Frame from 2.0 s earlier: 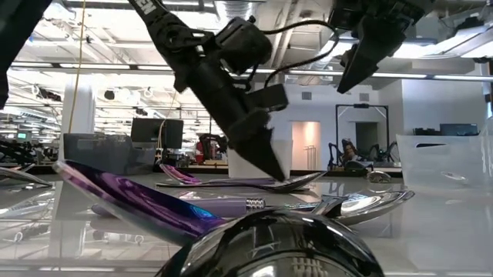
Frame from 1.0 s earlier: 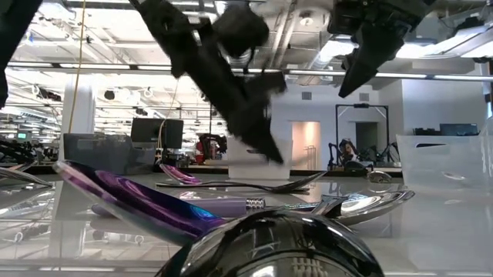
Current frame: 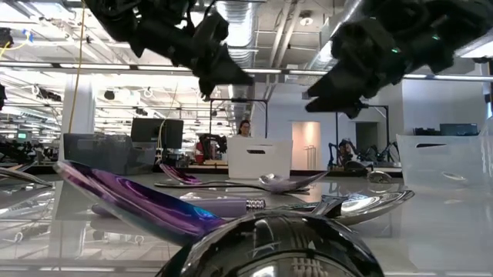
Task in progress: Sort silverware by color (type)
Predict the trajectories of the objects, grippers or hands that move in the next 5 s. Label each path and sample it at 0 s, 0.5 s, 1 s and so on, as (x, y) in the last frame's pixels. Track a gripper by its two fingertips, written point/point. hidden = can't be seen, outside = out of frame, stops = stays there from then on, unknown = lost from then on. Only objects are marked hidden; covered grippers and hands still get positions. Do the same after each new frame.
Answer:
spoon with lavender handle: (280, 183) (269, 184) (269, 184) (287, 170) (331, 137) (443, 81) (468, 123) (474, 147) (476, 170) (474, 178) (474, 178)
silver spoon: (254, 185) (254, 185) (254, 185) (276, 187) (312, 190) stops
iridescent purple-blue spoon: (185, 212) (185, 212) (185, 212) (197, 212) (216, 213) (210, 213) stops
spoon with lavender handle: (254, 207) (254, 207) (254, 207) (264, 207) (280, 206) stops
shiny round silver spoon: (276, 245) (276, 245) (276, 245) (278, 246) (282, 247) (288, 248) stops
robot's left gripper: (254, 82)/(254, 82) (249, 85)/(249, 85) (237, 98)/(237, 98) (239, 95)/(239, 95) (239, 94)/(239, 94) (239, 94)/(239, 94) (237, 98)/(237, 98) (245, 87)/(245, 87) (247, 77)/(247, 77) (244, 78)/(244, 77) (314, 136)/(320, 129)
robot's right gripper: (305, 94)/(304, 109) (275, 126)/(287, 139) (275, 169)/(289, 175) (273, 182)/(279, 185) (277, 103)/(278, 103) (399, 80)/(399, 80) (426, 120)/(427, 120) (442, 152)/(443, 153) (470, 149)/(469, 152) (421, 81)/(419, 90) (431, 80)/(427, 89)

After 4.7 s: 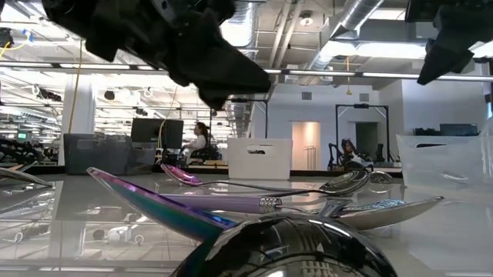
silver spoon: (312, 190) (309, 190) (306, 190) (303, 190) (303, 190) (306, 191) (290, 152) (270, 103) (249, 66) (211, 72) (165, 75)
robot's left gripper: (274, 87)/(272, 81) (321, 175)/(331, 171) (323, 164)/(336, 166) (298, 177)/(310, 180) (291, 190)/(302, 193) (293, 207)/(295, 208) (331, 165)/(331, 165) (327, 78)/(327, 78) (262, 57)/(262, 57) (234, 63)/(234, 63) (179, 75)/(179, 75)
robot's right gripper: (422, 75)/(418, 84) (443, 86)/(437, 95) (445, 92)/(438, 100) (445, 92)/(438, 100) (445, 92)/(438, 100) (443, 89)/(436, 98) (447, 89)/(441, 99) (445, 88)/(440, 98) (437, 82)/(431, 93) (423, 77)/(418, 87) (419, 76)/(413, 85)

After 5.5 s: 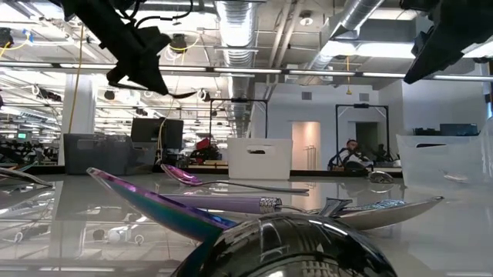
silver spoon: (153, 90) (217, 88) (260, 116) (255, 124) (255, 128) (257, 132) (258, 138) (258, 147) hidden hidden hidden
robot's left gripper: (168, 92)/(168, 92) (234, 87)/(234, 87) (273, 116)/(273, 116) (259, 127)/(259, 127) (258, 124)/(258, 124) (262, 122)/(263, 122) (259, 135)/(259, 135) (258, 138)/(263, 138) (267, 135)/(274, 134) (276, 118)/(283, 116) (283, 109)/(289, 108)
robot's right gripper: (411, 74)/(405, 82) (386, 92)/(383, 94) (396, 86)/(393, 88) (418, 86)/(411, 89) (418, 86)/(412, 90) (418, 86)/(411, 90) (418, 86)/(411, 89) (418, 86)/(412, 90) (422, 87)/(415, 91) (412, 83)/(406, 88) (408, 79)/(402, 87)

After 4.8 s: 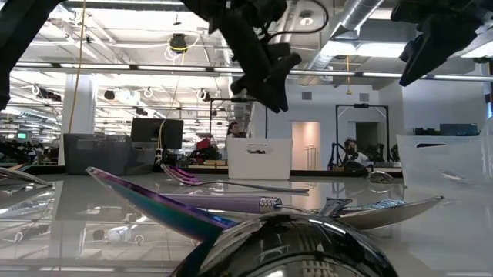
robot's left gripper: (280, 110)/(287, 109) (277, 111)/(281, 111) (247, 101)/(249, 100) (211, 61)/(206, 53) (109, 65)/(79, 50) (143, 67)/(123, 56) (147, 67)/(127, 58) (151, 68)/(133, 59) (153, 69)/(135, 59) (152, 69)/(135, 59) (149, 68)/(130, 58)
robot's right gripper: (408, 79)/(400, 85) (399, 52)/(394, 64) (376, 32)/(370, 48) outside/(350, 14) outside outside outside outside outside outside outside

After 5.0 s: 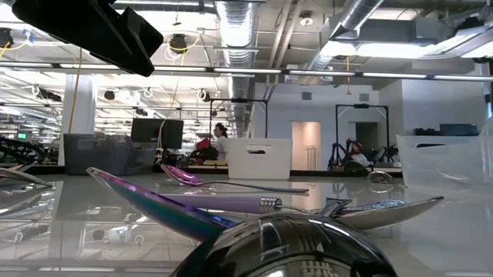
metallic purple spoon: hidden hidden hidden (307, 31) (280, 35) (236, 42) (219, 45) (219, 47) (221, 50) (214, 57) (173, 78)
robot's left gripper: (149, 68)/(130, 58) (145, 68)/(126, 56) (143, 67)/(123, 55) (146, 14)/(116, 3) (210, 37)/(205, 26) (219, 45)/(216, 37) (221, 59)/(220, 52) (234, 50)/(233, 42) (234, 54)/(234, 54) (231, 69)/(231, 69) (176, 90)/(176, 90)
robot's right gripper: outside outside outside outside outside (218, 22)/(218, 23) (219, 27)/(220, 28) (219, 28)/(220, 29) (220, 32)/(220, 33) (222, 36)/(226, 45) (245, 46)/(250, 60)

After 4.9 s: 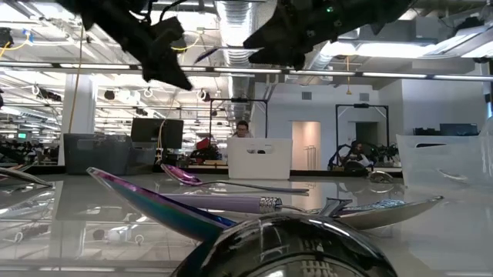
metallic purple spoon: (183, 69) (129, 112) (119, 135) (116, 141) (116, 145) hidden hidden hidden hidden hidden hidden
robot's left gripper: (192, 88)/(192, 88) (135, 118)/(135, 118) (117, 142)/(117, 142) (112, 146)/(113, 146) (111, 146)/(112, 146) (114, 138)/(119, 138) (154, 121)/(157, 117) (102, 106)/(98, 99) (4, 96)/outside outside outside
robot's right gripper: (244, 46)/(249, 59) (248, 44)/(251, 59) (252, 50)/(254, 65) (252, 52)/(255, 66) (252, 52)/(255, 66) (252, 52)/(255, 66) (255, 52)/(257, 67) (267, 64)/(266, 78) (283, 56)/(272, 69) stops

